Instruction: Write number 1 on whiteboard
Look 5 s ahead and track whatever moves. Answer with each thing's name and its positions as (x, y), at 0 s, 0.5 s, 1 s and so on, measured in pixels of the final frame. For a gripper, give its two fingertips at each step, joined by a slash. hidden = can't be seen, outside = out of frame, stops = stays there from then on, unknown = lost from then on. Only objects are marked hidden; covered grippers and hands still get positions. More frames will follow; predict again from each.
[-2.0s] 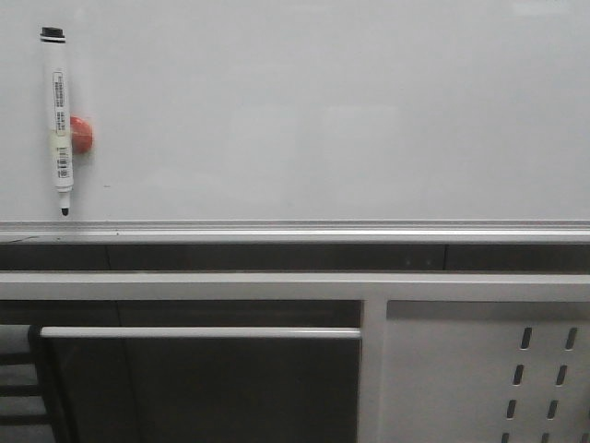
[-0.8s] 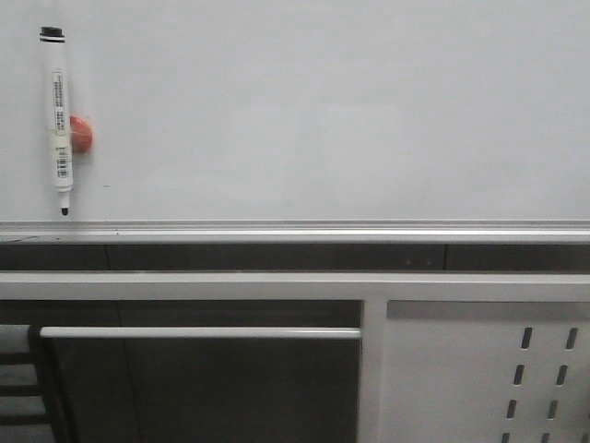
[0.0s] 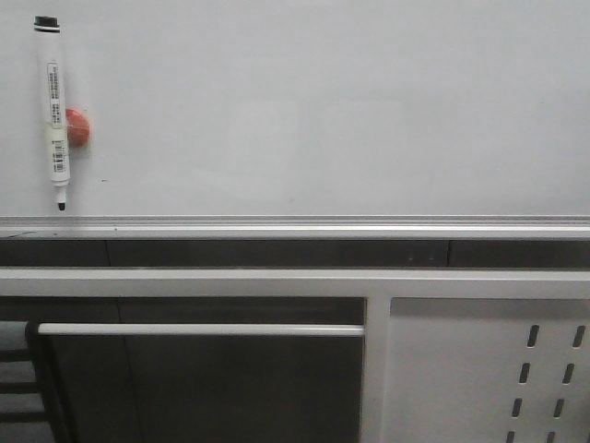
white marker with red magnet: (56, 113) (56, 113) (56, 113) (56, 113) (56, 113) (56, 113) (50, 113) (48, 113) (58, 82) (92, 89) (142, 126)
robot's left gripper: outside outside outside/(40, 40) outside/(33, 94) (7, 175)/(50, 182) (21, 139)/(64, 144) (37, 148)/(79, 150) (40, 165)/(81, 165) (53, 160)/(66, 160) (130, 139)/(139, 148) (181, 192)/(184, 205)

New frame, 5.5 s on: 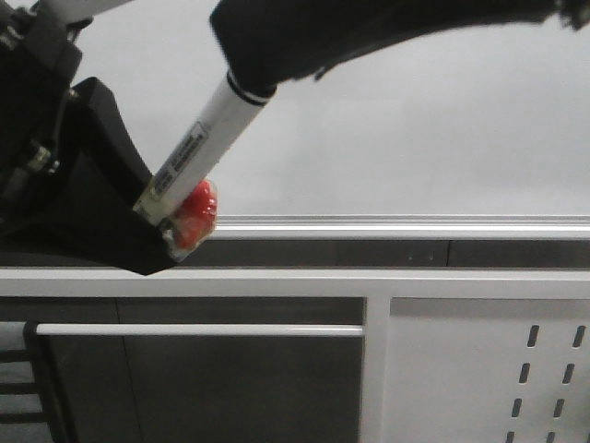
white marker with red magnet: (191, 163) (206, 136) (221, 109) (236, 118) (244, 129) (244, 101) (306, 11) (390, 12) (420, 11) (414, 8) (409, 5)
robot's left gripper: (190, 240)/(187, 258) (212, 221)/(210, 239) (240, 174)/(239, 192) (257, 179)/(256, 198) (249, 195)/(248, 213) outside/(250, 38) outside stops
robot's right gripper: (369, 23)/(402, 30) (329, 57)/(372, 64) (329, 51)/(373, 60) (335, 48)/(364, 57) (352, 56)/(364, 57) (356, 49)/(367, 50) outside (560, 9)/outside outside outside outside

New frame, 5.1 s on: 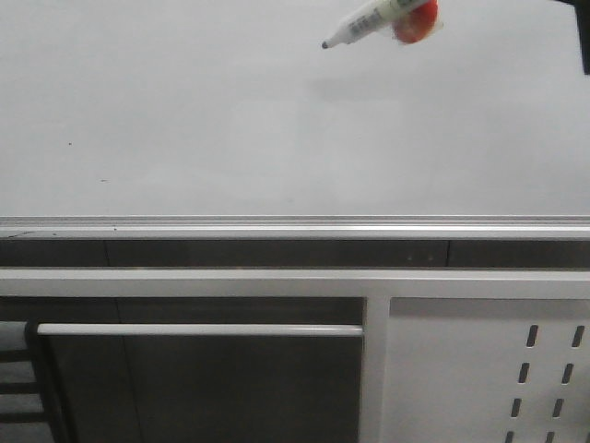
white marker with red magnet: (407, 5) (400, 10) (390, 32) (380, 66) (377, 112) (373, 157) (382, 171) (337, 105) (259, 77) (173, 29) (169, 28)
robot's left gripper: outside outside outside outside outside outside outside outside outside outside/(16, 0) outside
robot's right gripper: outside outside (478, 43)/(491, 30) (466, 56)/(479, 44) (466, 54)/(480, 42) (441, 134)/(453, 122) (431, 176)/(442, 165) (478, 29)/(487, 20) (386, 16)/(395, 8) outside outside

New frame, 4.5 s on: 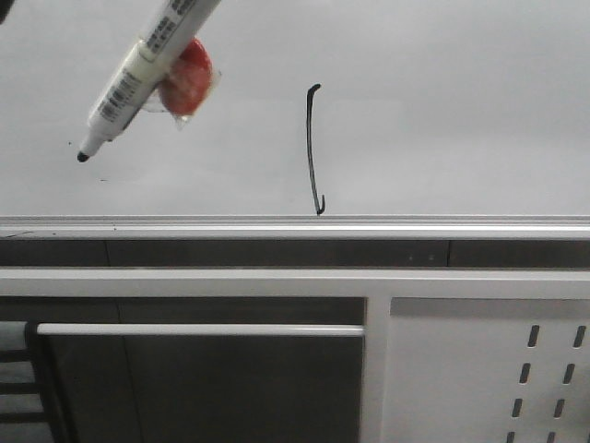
white marker with red magnet: (173, 29) (169, 28) (167, 30) (167, 31) (160, 21) (151, 3) (153, 1) (153, 4) (153, 8) (154, 6) (147, 2)
robot's left gripper: outside/(16, 0) outside (94, 6)/(79, 34) (125, 24)/(118, 56) (143, 73)/(138, 108) (153, 46)/(155, 75) (154, 52)/(154, 67) (158, 43)/(161, 68) (159, 45)/(161, 63) (157, 56)/(157, 69) (177, 13)/(180, 22)

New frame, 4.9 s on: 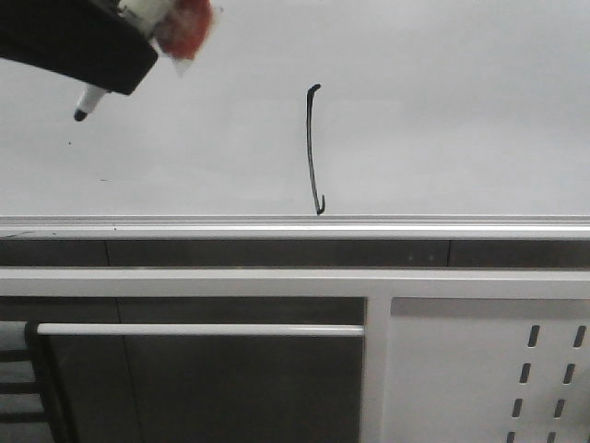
white marker with red magnet: (155, 3) (117, 0) (170, 9) (245, 34) (228, 42) (228, 55) (226, 61) (216, 60) (200, 63) (202, 73) (203, 84)
robot's left gripper: (166, 36)/(168, 46) outside (174, 49)/(188, 49) (274, 87)/(287, 87) (237, 97)/(249, 96) (241, 112)/(253, 111) (239, 118)/(251, 117) (229, 113)/(245, 112) (217, 120)/(229, 119) (217, 146)/(229, 145) (225, 146)/(236, 145)

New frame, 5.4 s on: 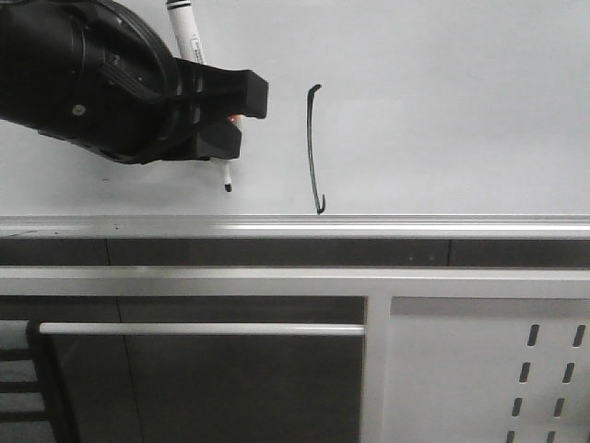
robot's left gripper: (225, 148)/(237, 147) (216, 151)/(250, 149) (187, 95)/(244, 85) outside outside stops

